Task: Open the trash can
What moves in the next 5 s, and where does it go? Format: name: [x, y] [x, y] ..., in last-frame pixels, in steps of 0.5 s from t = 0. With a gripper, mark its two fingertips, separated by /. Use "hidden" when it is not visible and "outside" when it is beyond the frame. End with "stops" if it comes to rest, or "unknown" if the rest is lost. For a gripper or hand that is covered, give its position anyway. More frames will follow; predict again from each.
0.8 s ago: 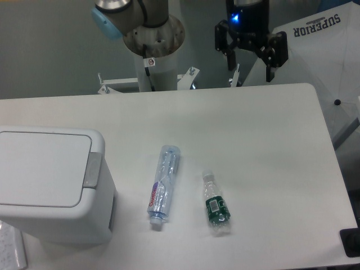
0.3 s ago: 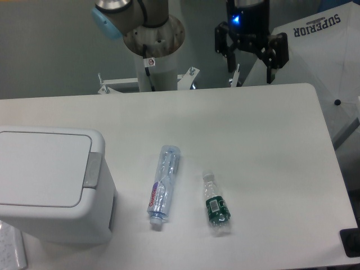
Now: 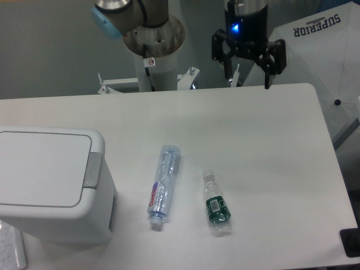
white trash can lid: [43, 169] [43, 169] [43, 169] [43, 169] [43, 169] [43, 169] [43, 169] [43, 169] [13, 147] [4, 138] [2, 136]
gripper: [268, 86]/[232, 77] [255, 115]/[212, 116] [219, 136]/[174, 141] [200, 148]/[156, 155] [173, 165]/[130, 171] [153, 173]/[110, 180] [148, 174]/[104, 181] [143, 175]/[100, 181] [143, 175]/[101, 181] [143, 174]/[99, 180] [196, 161]/[151, 173]

